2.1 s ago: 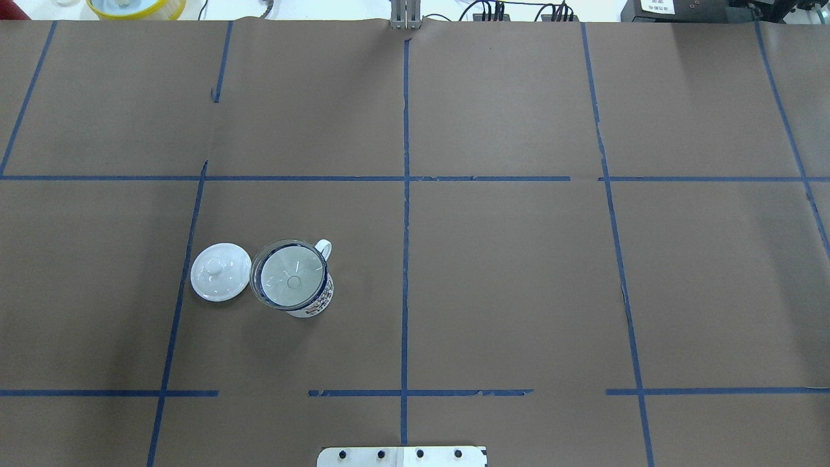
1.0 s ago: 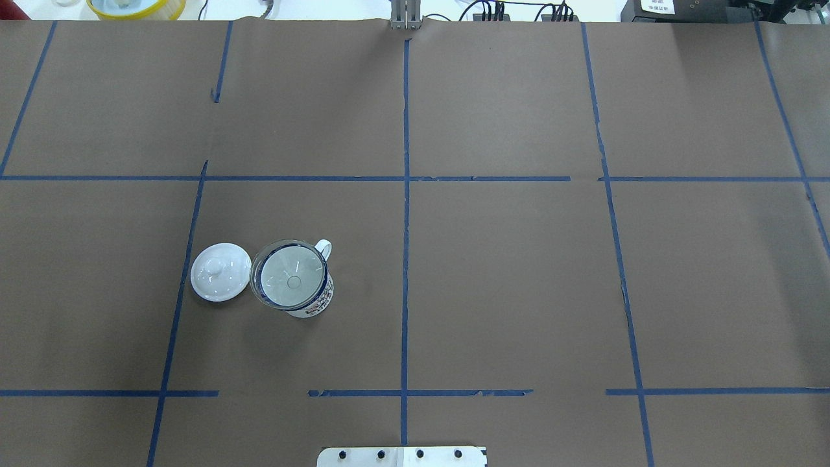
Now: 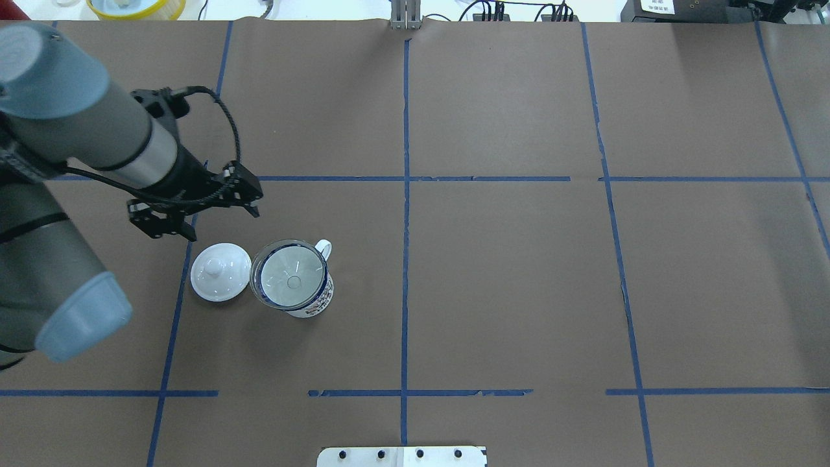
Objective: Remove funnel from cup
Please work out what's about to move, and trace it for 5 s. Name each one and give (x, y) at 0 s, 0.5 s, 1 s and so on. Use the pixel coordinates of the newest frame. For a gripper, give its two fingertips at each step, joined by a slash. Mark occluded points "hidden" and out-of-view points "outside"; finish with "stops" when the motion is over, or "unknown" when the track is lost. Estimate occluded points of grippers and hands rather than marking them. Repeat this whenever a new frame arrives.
clear glass funnel: (289, 275) (289, 275) (289, 275) (290, 280) (289, 284) (286, 275) (267, 229) (248, 147) (259, 91) (269, 76) (281, 90)
robot's left gripper: (193, 233)/(250, 212) (274, 263)/(330, 246) (291, 270)/(342, 257) (304, 280)/(339, 272) (321, 278)/(323, 277) (319, 263)/(321, 262) (306, 216)/(308, 215) (268, 115)/(270, 114) (280, 60)/(282, 58) (275, 44)/(276, 42) (287, 62)/(288, 60)

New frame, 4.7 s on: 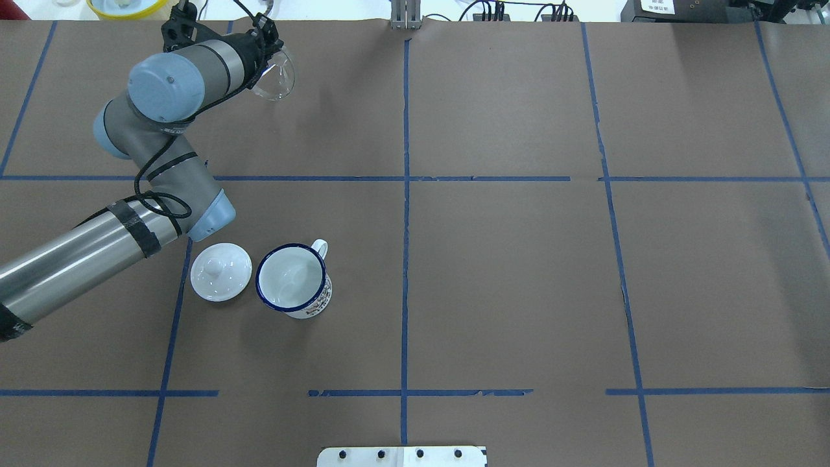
clear glass funnel: (271, 74) (286, 101) (278, 120) (274, 133) stops
robot's left gripper: (277, 46)/(278, 44) (288, 75)/(288, 73) (278, 96)/(279, 94) (280, 111)/(280, 109) (272, 122)/(285, 98) (208, 174)/(241, 141) (174, 214)/(216, 187) (192, 253)/(234, 230) (208, 280)/(248, 260) (210, 282)/(243, 266) (208, 280)/(240, 264)

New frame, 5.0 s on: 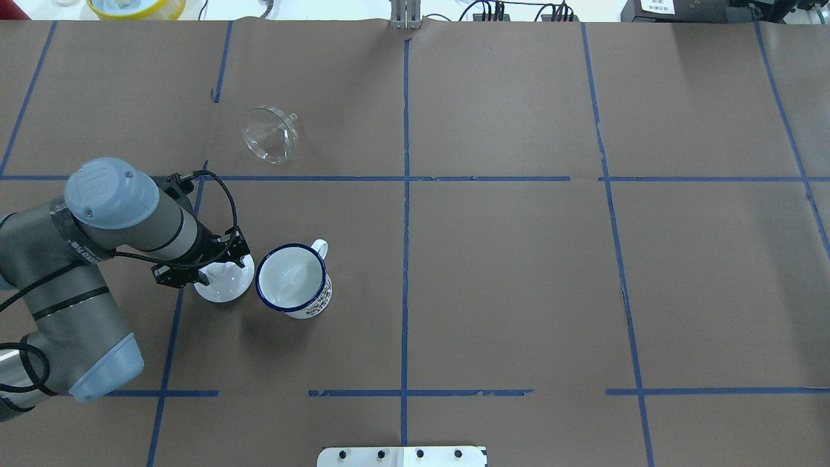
white lid with knob: (223, 272) (225, 270) (226, 265) (219, 247) (250, 256) (277, 268) (283, 273) stops
robot's left gripper: (208, 280)/(240, 264) (213, 275)/(232, 265) (212, 269)/(230, 261) (207, 250)/(226, 239) (236, 255)/(256, 244) (264, 269)/(284, 258) (274, 277)/(294, 265) (277, 280)/(296, 269) (275, 282)/(296, 269) (256, 286)/(308, 258) (255, 286)/(307, 258)

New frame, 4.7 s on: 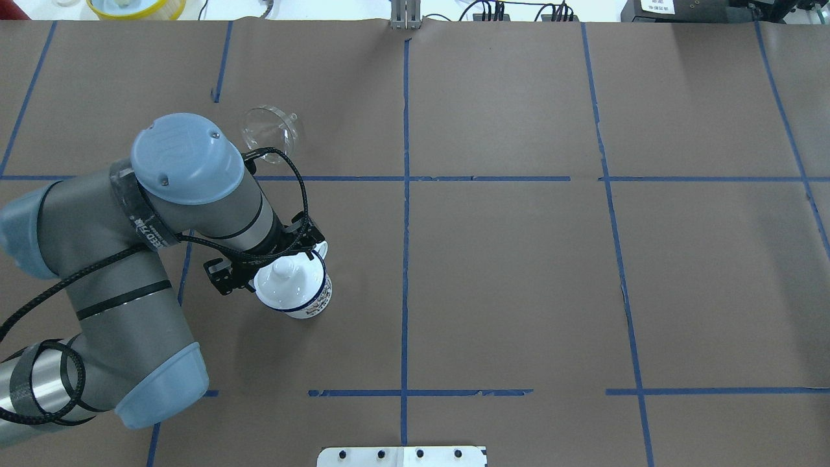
robot's left gripper: (254, 285)/(307, 257) (258, 294)/(311, 267) (260, 311)/(313, 285) (254, 312)/(308, 289) (254, 311)/(307, 288) (256, 307)/(311, 284) (264, 287)/(317, 264) (265, 273)/(318, 251) (264, 274)/(315, 251) (257, 265)/(309, 242) (215, 209)/(270, 187)

